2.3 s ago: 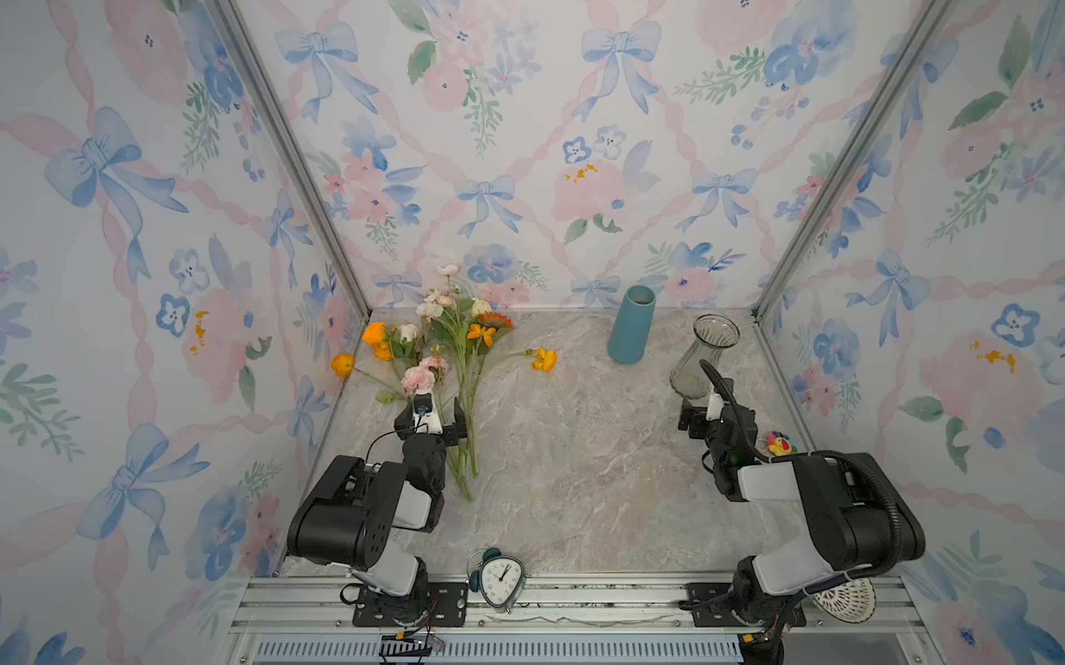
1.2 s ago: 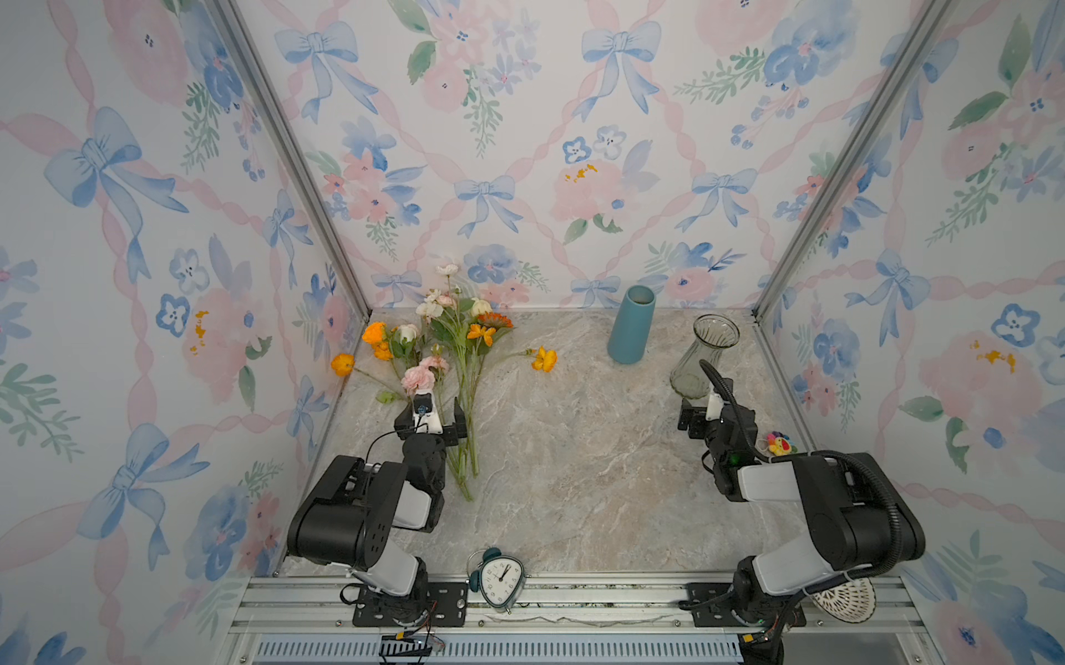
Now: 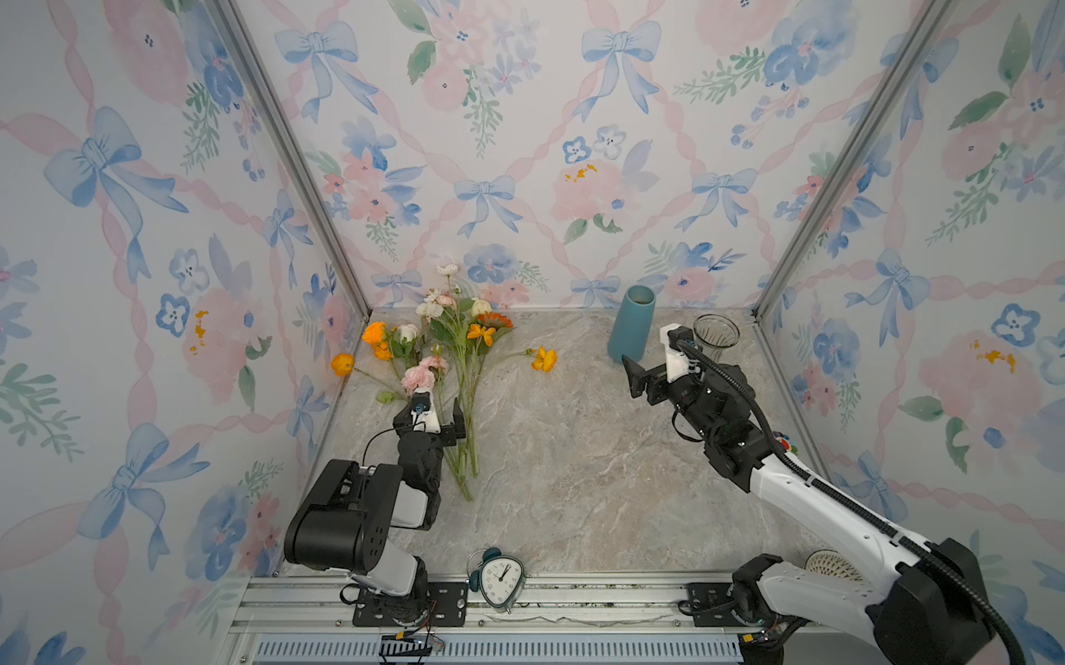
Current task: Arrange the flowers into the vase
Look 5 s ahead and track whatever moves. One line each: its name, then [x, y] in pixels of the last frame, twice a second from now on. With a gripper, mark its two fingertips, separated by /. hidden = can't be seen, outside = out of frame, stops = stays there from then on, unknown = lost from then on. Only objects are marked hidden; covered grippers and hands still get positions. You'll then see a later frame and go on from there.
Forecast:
teal ceramic vase: [631, 326] [631, 326] [631, 326] [631, 326] [631, 326] [630, 327] [623, 337] [603, 365] [582, 393] [571, 411] [571, 413]
robot's left gripper: [414, 402]/[457, 401] [474, 305]/[523, 313] [542, 350]/[576, 381] [540, 345]/[574, 378] [540, 344]/[575, 377] [540, 344]/[575, 377] [540, 344]/[575, 377] [519, 336]/[560, 363] [503, 388]/[543, 410] [506, 410]/[543, 432] [506, 411]/[544, 433]
robot's right gripper: [623, 358]/[664, 341] [614, 323]/[656, 313] [630, 302]/[670, 297] [624, 301]/[661, 296] [617, 299]/[653, 295] [620, 299]/[649, 296] [615, 308]/[643, 302] [591, 340]/[619, 326] [568, 383]/[592, 364] [557, 394]/[580, 372] [554, 402]/[577, 380]

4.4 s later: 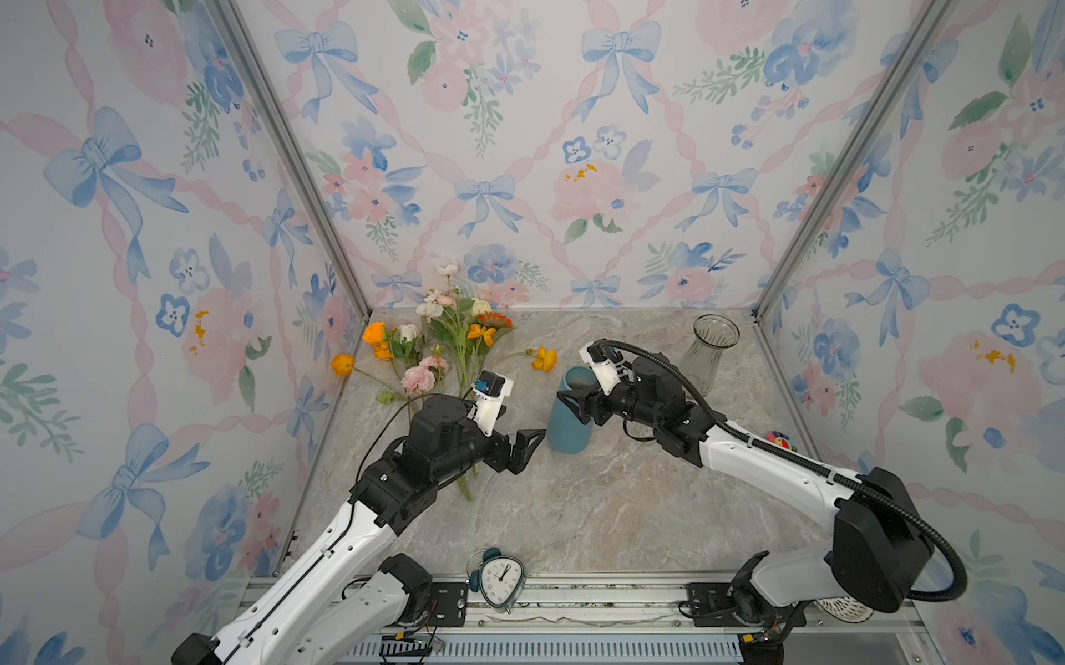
robot's left gripper: [505, 410]/[543, 432] [506, 411]/[544, 433] [508, 413]/[545, 435] [510, 411]/[547, 433] [511, 411]/[548, 433] [494, 397]/[536, 415] [454, 370]/[495, 378] [458, 369]/[479, 373] [465, 377]/[484, 379] [471, 390]/[487, 393] [467, 391]/[483, 394]
robot's right gripper: [558, 394]/[581, 372] [554, 403]/[577, 381] [554, 400]/[577, 378] [550, 397]/[579, 368] [553, 389]/[582, 361] [592, 368]/[629, 343] [622, 408]/[658, 392] [620, 429]/[654, 408] [598, 451]/[624, 422] stops

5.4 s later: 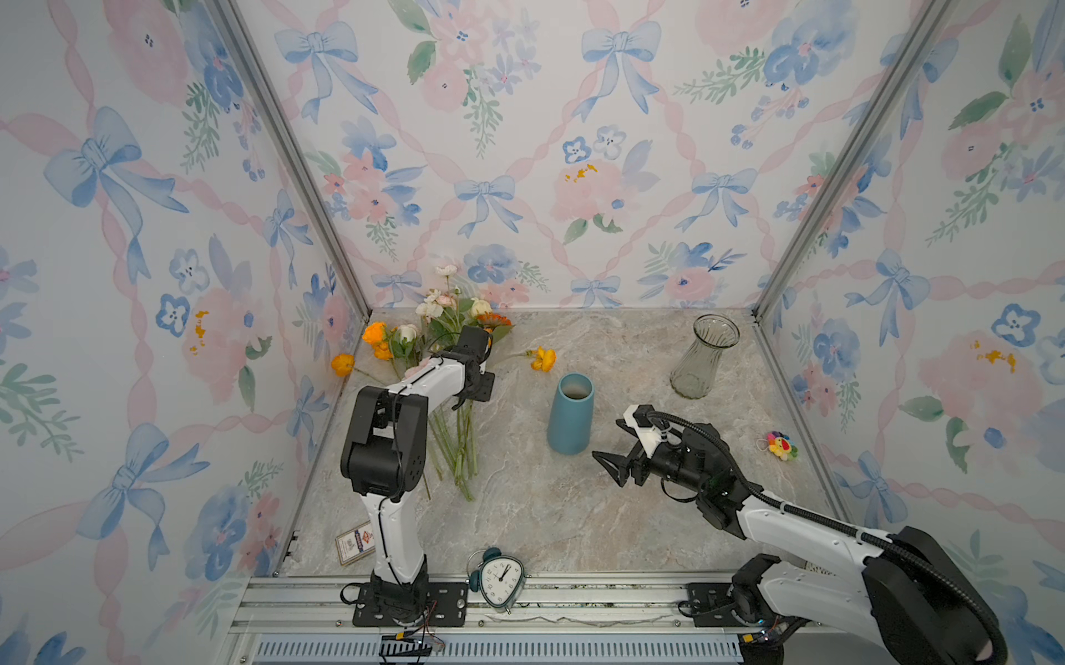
orange poppy stem: [496, 372] [496, 373] [496, 374] [499, 372] [506, 361] [515, 338] [528, 297] [556, 213] [603, 223] [621, 254] [626, 296]
robot's left gripper: [466, 388]/[482, 391] [466, 388]/[480, 391] [469, 392]/[481, 395] [475, 394]/[477, 395] [477, 381]/[478, 381] [497, 369]/[499, 369] [491, 340]/[492, 340] [524, 275]/[526, 276] [574, 283]/[575, 284] [577, 288]/[578, 289] [580, 330]/[582, 331]
robot's right gripper: [593, 454]/[616, 423] [593, 454]/[616, 423] [593, 454]/[616, 423] [593, 454]/[616, 423] [593, 453]/[616, 423] [594, 454]/[617, 423] [599, 448]/[623, 414] [590, 432]/[617, 395] [597, 437]/[627, 403] stops

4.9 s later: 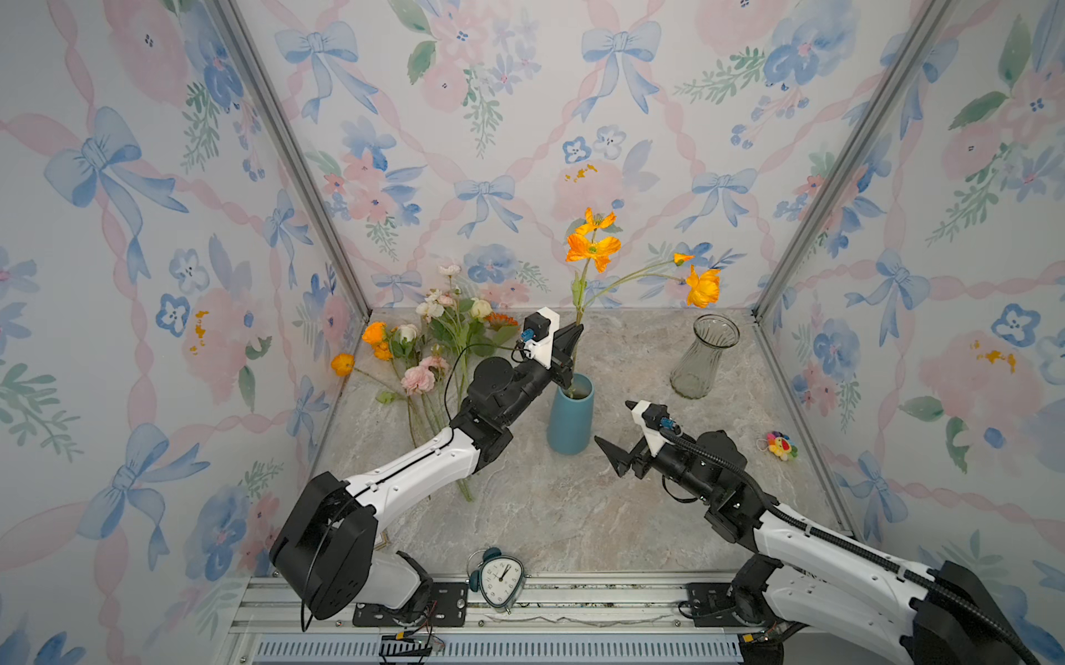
orange poppy stem: [626, 289] [627, 321] [627, 329] [627, 337] [604, 330] [582, 322] [573, 319] stops
pink rose stem with leaves: [446, 349] [446, 349] [446, 349] [446, 349] [446, 349] [446, 349] [446, 349] [446, 349] [446, 347] [449, 335] [443, 324]
robot's left gripper: [579, 325]/[580, 326] [584, 354]/[585, 355] [584, 364]/[585, 365] [581, 364]/[589, 370] [575, 364]/[589, 374] [491, 311]/[510, 313] [448, 365]/[461, 363] [450, 378]/[459, 377] [456, 386]/[458, 386] [452, 366]/[453, 366] [440, 355]/[442, 354]
robot's right gripper: [595, 438]/[625, 404] [595, 438]/[625, 404] [595, 438]/[625, 404] [595, 438]/[625, 404] [595, 439]/[625, 405] [587, 449]/[615, 412] [565, 478]/[587, 434] [554, 483]/[575, 438] stops

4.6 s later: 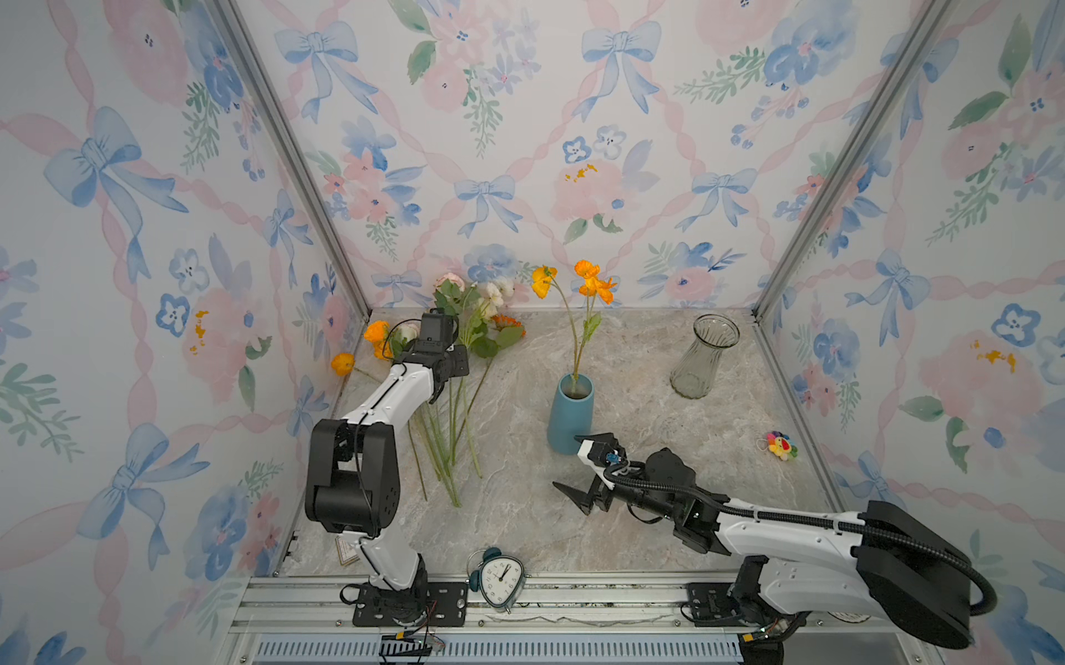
pink rose stem with leaves: [449, 332] [441, 322] [434, 306] [429, 279] [464, 239] [586, 173] [681, 159] [684, 190] [669, 244] [649, 269] [640, 284]
robot's left gripper: [450, 360]/[451, 360] [438, 352]/[439, 352] [433, 341]/[434, 341] [426, 335]/[427, 335] [443, 329]/[445, 329] [530, 312]/[532, 313] [603, 288]/[605, 289] [610, 307]/[611, 309] [602, 343]/[603, 344] [594, 361]/[595, 362] [589, 371]/[591, 374]
robot's right gripper: [554, 483]/[575, 439] [555, 483]/[576, 439] [556, 480]/[578, 437] [557, 479]/[579, 435] [573, 465]/[598, 423] [586, 446]/[616, 412] stops

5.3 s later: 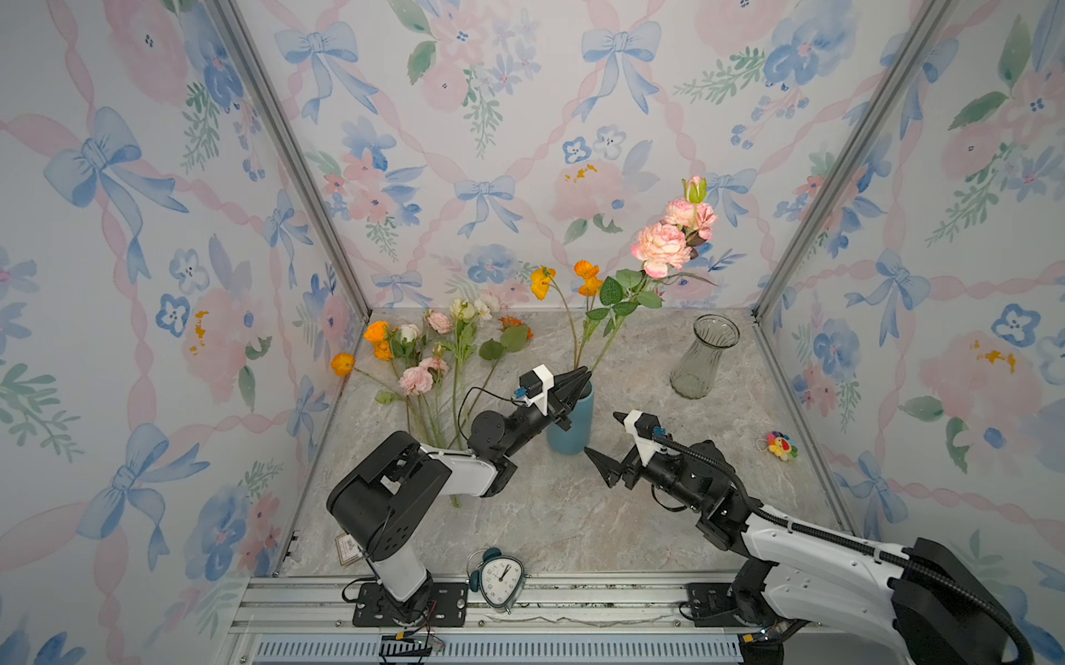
pink rose stem with leaves: [644, 288] [662, 309] [667, 309] stops
white poppy stem: [466, 357] [466, 357] [466, 357] [466, 357] [466, 357] [465, 351] [463, 333] [462, 316] [450, 273] [456, 192] [501, 186]
robot's left gripper: [587, 370]/[591, 375] [584, 368]/[591, 375] [561, 354]/[571, 363] [470, 324]/[482, 324] [453, 380]/[462, 379] [456, 382]/[464, 381] [463, 386]/[466, 385] [458, 361]/[459, 360] [455, 338]/[456, 338] [482, 287]/[484, 287] [528, 282]/[530, 282]
robot's right gripper: [586, 448]/[614, 415] [586, 448]/[614, 415] [585, 448]/[613, 415] [561, 457]/[590, 419] [538, 491]/[558, 447] [536, 495]/[554, 450] [530, 494]/[549, 451] [530, 483]/[550, 441] [557, 459]/[586, 420] [585, 437]/[622, 409] [585, 438]/[620, 410]

